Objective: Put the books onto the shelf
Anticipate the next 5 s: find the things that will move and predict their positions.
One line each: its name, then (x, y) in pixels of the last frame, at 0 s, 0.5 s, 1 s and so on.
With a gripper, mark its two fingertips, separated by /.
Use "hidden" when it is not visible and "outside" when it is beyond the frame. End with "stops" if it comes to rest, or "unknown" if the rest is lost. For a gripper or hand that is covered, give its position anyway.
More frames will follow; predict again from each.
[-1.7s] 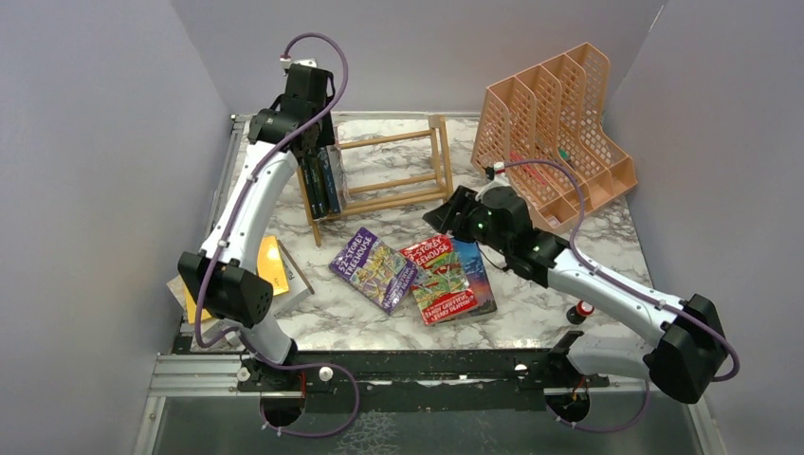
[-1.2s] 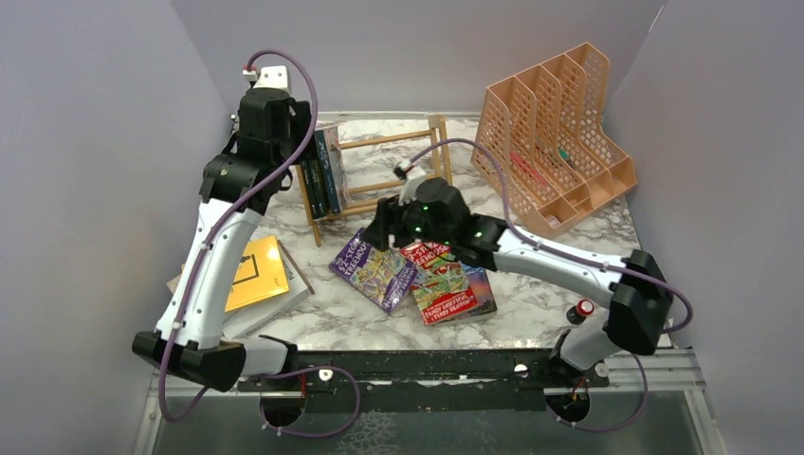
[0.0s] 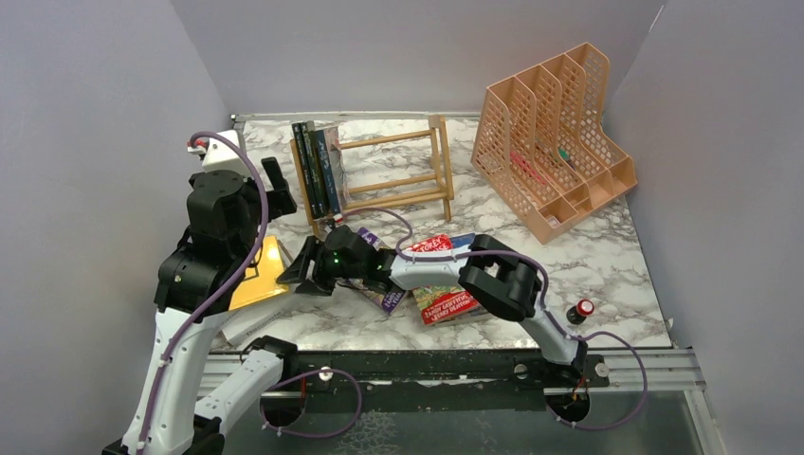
yellow book: (235, 279) (235, 279) (240, 278) (247, 277) (264, 223) (313, 144) (335, 138) (339, 137) (337, 134) (340, 142) (347, 157)
robot's left gripper: (242, 190)/(284, 181) (248, 190)/(289, 182) (253, 192)/(294, 184) (247, 195)/(288, 184) (244, 200)/(281, 185) (303, 185)/(332, 180) (332, 180)/(353, 169) (332, 155)/(337, 152) (335, 147)/(337, 146) (335, 153)/(338, 153) (350, 150)/(353, 150)
robot's right gripper: (279, 282)/(295, 291) (276, 281)/(285, 288) (282, 285)/(283, 286) (294, 277)/(295, 278) (306, 236)/(306, 237) (360, 173)/(360, 174) (384, 171)/(384, 171) (389, 176)/(388, 177) (401, 190)/(398, 204) (420, 205)/(429, 217) (421, 223)/(433, 234)

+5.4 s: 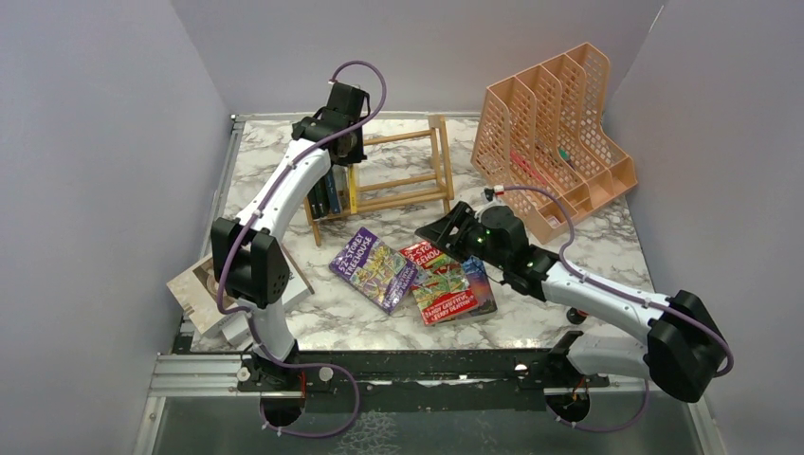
yellow book: (352, 168) (342, 168) (335, 168) (333, 168) stops
robot's left gripper: (349, 157)/(352, 157) (339, 158)/(342, 157) (321, 147)/(336, 146) (292, 132)/(307, 130) (263, 159)/(287, 154) (264, 164)/(291, 160) (255, 150)/(285, 145) (228, 146)/(264, 137) (231, 166)/(275, 155) (233, 164)/(276, 152) (233, 160)/(276, 148)
robot's right gripper: (418, 230)/(431, 241) (417, 233)/(430, 243) (415, 237)/(428, 247) (385, 201)/(398, 204) (348, 155)/(368, 154) (334, 169)/(359, 162) (342, 186)/(367, 179) (287, 263)/(311, 246) (268, 280)/(295, 265) (263, 273)/(286, 261) (271, 264)/(273, 263)

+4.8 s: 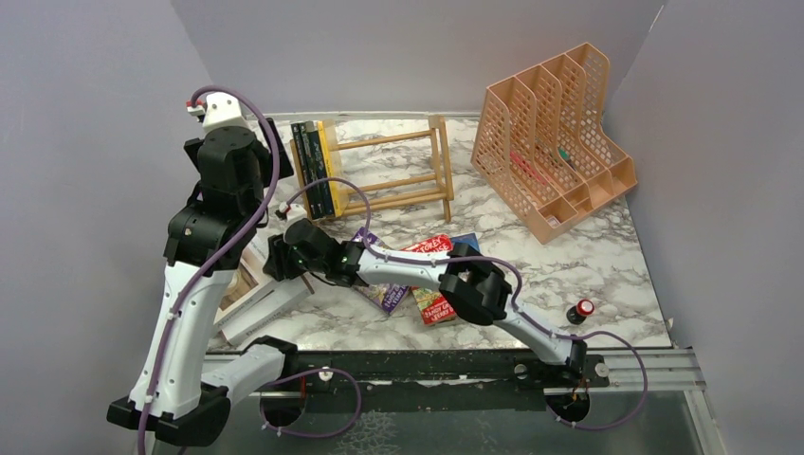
Afternoon tea book with coffee cup cover: (226, 282) (244, 285) (263, 287) (298, 283) (347, 271) (376, 263) (393, 258) (393, 258) (392, 258) (388, 259) (390, 248)
robot's left gripper: (230, 161)/(274, 148) (238, 161)/(281, 149) (253, 169)/(294, 159) (260, 173)/(301, 164) (285, 210)/(322, 202) (309, 245)/(343, 234) (329, 262)/(352, 251) (341, 274)/(358, 264) (347, 273)/(358, 267) (346, 272)/(358, 265) (328, 243)/(353, 234)
robot's right gripper: (266, 270)/(278, 265) (281, 264)/(281, 264) (302, 255)/(302, 255) (339, 263)/(339, 263) (407, 258)/(407, 258) (435, 252)/(458, 257) (431, 243)/(450, 250) (423, 249)/(442, 257) (413, 250)/(431, 259) (414, 258)/(421, 264) (422, 252)/(427, 259)

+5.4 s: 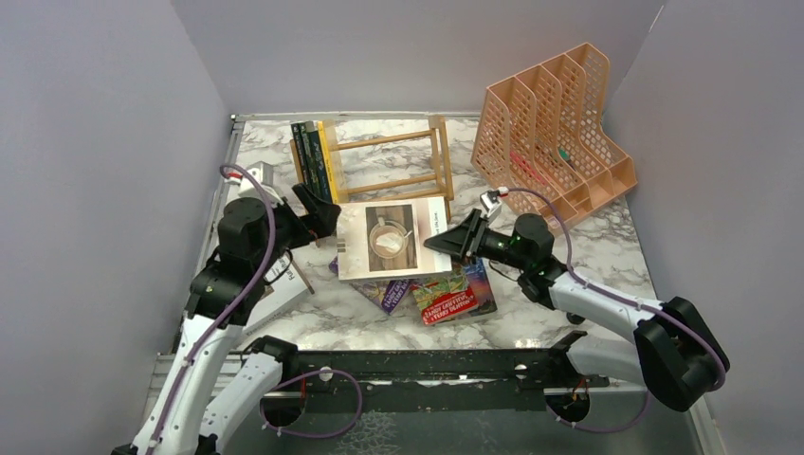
Afternoon tea book with coffee cup cover: (393, 238) (382, 156) (370, 132) (360, 122) (354, 126) (349, 125) (348, 132) (355, 149) (356, 162) stops
robot's left gripper: (304, 217)/(337, 206) (270, 197)/(305, 183) (321, 164)/(344, 150) (328, 150)/(340, 134) (329, 142)/(335, 126) (328, 138)/(332, 128) (324, 136)/(337, 127) (338, 132)/(355, 129) (342, 142)/(358, 141) (338, 147)/(354, 145) (324, 138)/(351, 135)
robot's right gripper: (427, 242)/(429, 246) (420, 169)/(420, 173) (405, 148)/(405, 157) (395, 139)/(393, 149) (389, 145)/(388, 157) (387, 142)/(386, 154) (416, 179)/(426, 195) (440, 195)/(459, 205) (435, 206)/(455, 216) (435, 213)/(457, 221) (432, 213)/(454, 221)

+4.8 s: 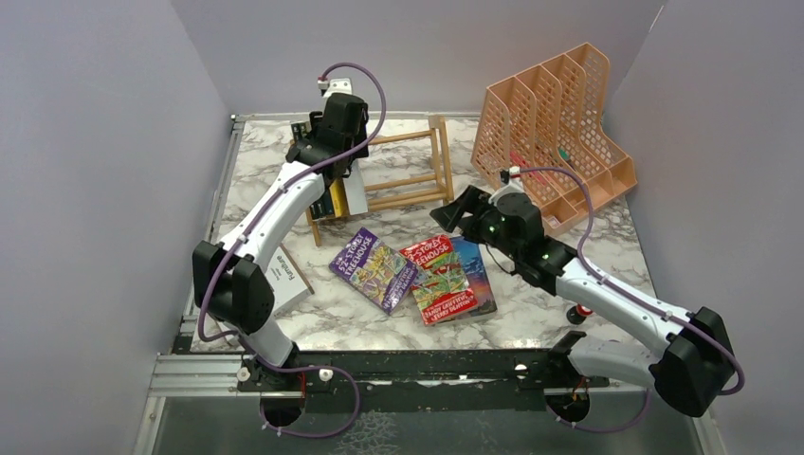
white Decorate book: (255, 290) (255, 290) (255, 290) (255, 290) (255, 290) (252, 293) (263, 294) (308, 284) (361, 271) (386, 268) (388, 270)
robot's left gripper: (330, 145)/(354, 142) (303, 134)/(339, 130) (276, 216)/(317, 209) (216, 197)/(261, 179) (192, 190)/(240, 169) (203, 192)/(251, 174) (212, 191)/(260, 175) (237, 198)/(283, 185) (289, 242)/(327, 230) (316, 280)/(344, 263) (340, 281)/(353, 272)
robot's right gripper: (433, 211)/(456, 220) (416, 216)/(438, 219) (348, 268)/(371, 260) (289, 278)/(312, 270) (282, 274)/(307, 266) (290, 278)/(293, 277) (305, 278)/(305, 278) (345, 271)/(345, 271) (412, 268)/(412, 268) (431, 260)/(446, 264) (417, 257)/(442, 265)

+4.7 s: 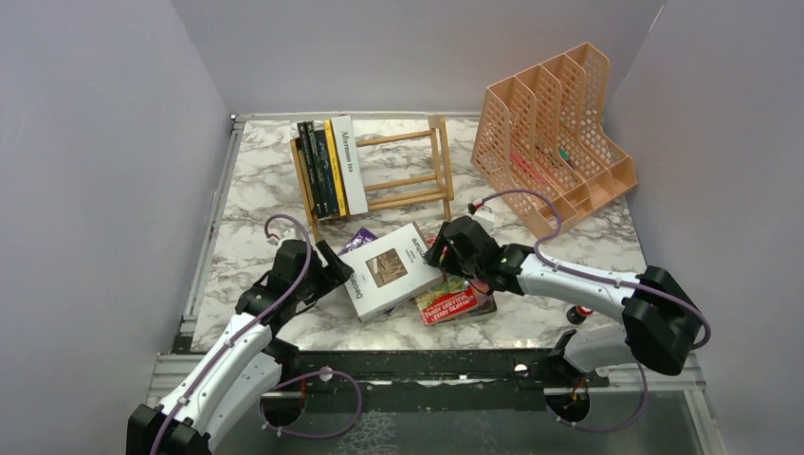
white Decorate book: (389, 270) (388, 270) (385, 271) (381, 270) (379, 279) (381, 266) (392, 270) (395, 273) (392, 270) (398, 250) (411, 205)
purple paperback book: (374, 269) (374, 269) (374, 269) (373, 268) (374, 281) (378, 284) stops
robot's left gripper: (328, 284)/(351, 269) (343, 279)/(354, 272) (342, 279)/(351, 273) (335, 276)/(349, 268) (305, 253)/(330, 238) (287, 229)/(316, 215) (328, 278)/(353, 260) (349, 285)/(366, 274) (353, 281)/(366, 272) (332, 252)/(351, 240) (317, 219)/(340, 208)
robot's right gripper: (427, 255)/(449, 262) (409, 256)/(433, 262) (403, 263)/(418, 265) (402, 262)/(412, 264) (404, 269)/(410, 269) (405, 259)/(411, 260) (415, 262)/(428, 266) (419, 274)/(433, 280) (412, 272)/(420, 277) (423, 258)/(427, 259) (435, 222)/(438, 219)

